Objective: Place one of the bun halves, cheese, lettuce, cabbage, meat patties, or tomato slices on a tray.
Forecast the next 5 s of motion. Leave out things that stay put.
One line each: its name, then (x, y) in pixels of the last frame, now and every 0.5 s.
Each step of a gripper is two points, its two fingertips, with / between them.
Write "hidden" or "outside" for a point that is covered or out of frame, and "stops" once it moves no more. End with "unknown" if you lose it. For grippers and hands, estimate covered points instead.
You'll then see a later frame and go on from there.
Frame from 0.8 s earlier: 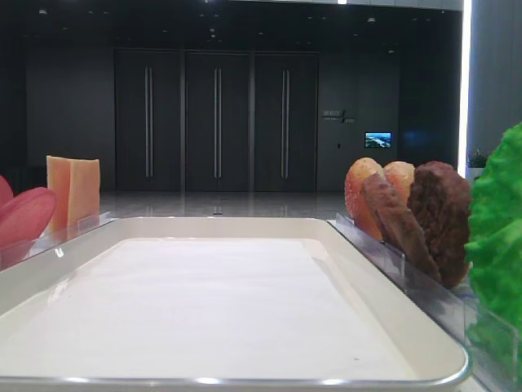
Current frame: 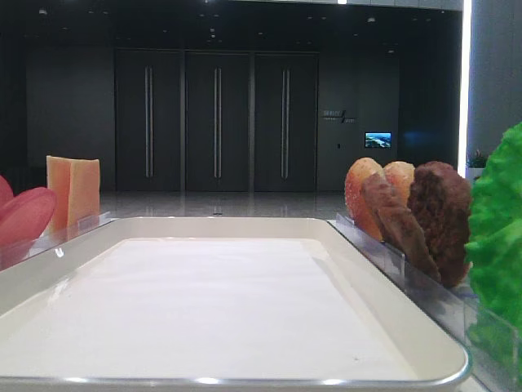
toasted bottom bun half: hidden hidden hidden hidden hidden hidden hidden hidden hidden (223, 213) (211, 232)
black robot gripper: outside outside outside outside outside outside outside outside outside (193, 198)/(222, 184) (155, 175)/(201, 158)

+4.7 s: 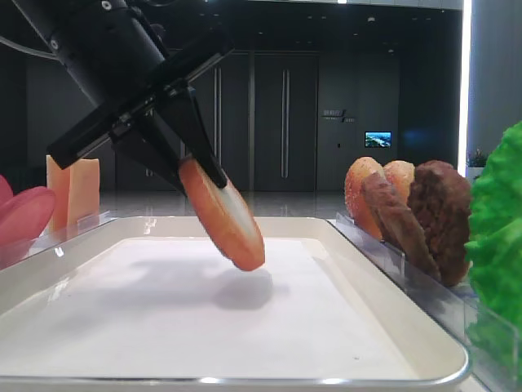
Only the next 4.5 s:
toasted bottom bun half: (223, 213) (204, 243) (186, 272) (179, 284) stops
black robot gripper: (193, 198)/(222, 184) (133, 161)/(189, 144) (74, 124)/(155, 104) outside outside outside outside outside outside outside

